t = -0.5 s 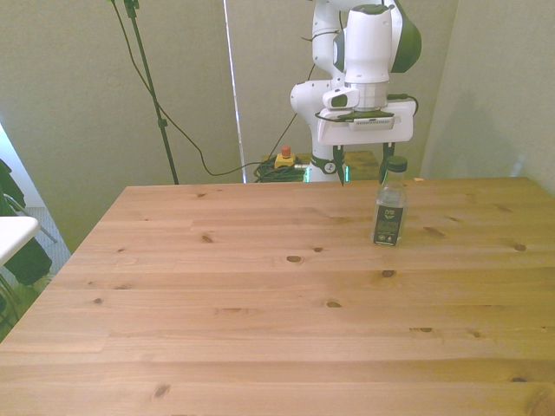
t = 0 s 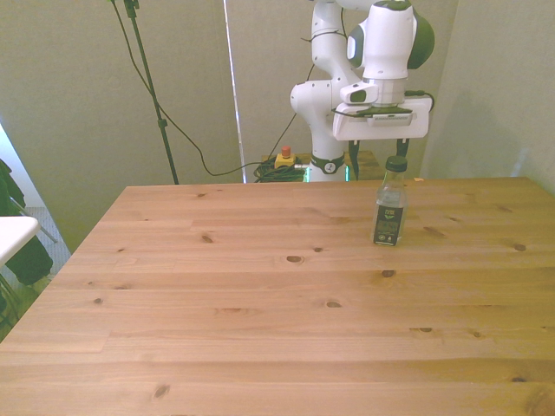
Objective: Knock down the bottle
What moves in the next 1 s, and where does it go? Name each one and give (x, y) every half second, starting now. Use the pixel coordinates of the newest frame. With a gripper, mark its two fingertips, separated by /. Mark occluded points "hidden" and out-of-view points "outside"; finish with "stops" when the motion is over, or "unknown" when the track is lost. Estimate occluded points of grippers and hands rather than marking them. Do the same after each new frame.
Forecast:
robot gripper: (357, 180)/(397, 179) (386, 167)/(406, 166) (396, 166)/(401, 166)

